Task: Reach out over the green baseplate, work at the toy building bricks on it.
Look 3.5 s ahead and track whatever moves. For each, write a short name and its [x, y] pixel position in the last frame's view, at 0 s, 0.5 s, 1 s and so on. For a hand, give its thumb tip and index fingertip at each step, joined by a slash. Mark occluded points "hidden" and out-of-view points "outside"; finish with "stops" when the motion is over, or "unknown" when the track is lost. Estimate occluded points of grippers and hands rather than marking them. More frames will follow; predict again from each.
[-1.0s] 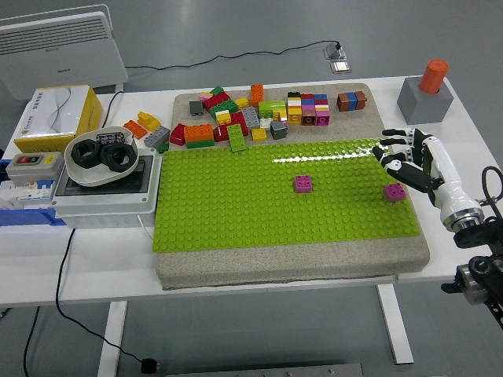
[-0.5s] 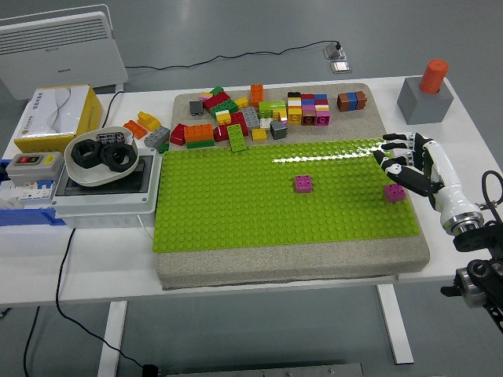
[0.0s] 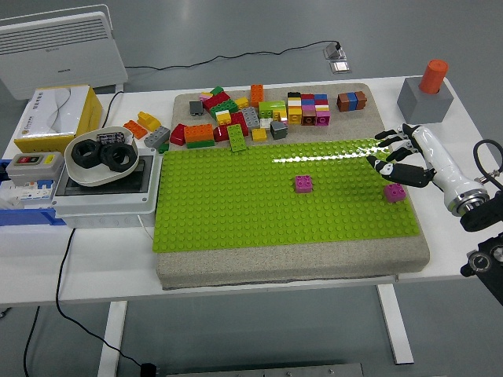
white and black robot hand: [369, 158]/[376, 137] [405, 185]/[400, 160] [416, 188]/[406, 167] [408, 197]/[397, 174] [400, 201]/[389, 176] [400, 202]/[391, 184] stops

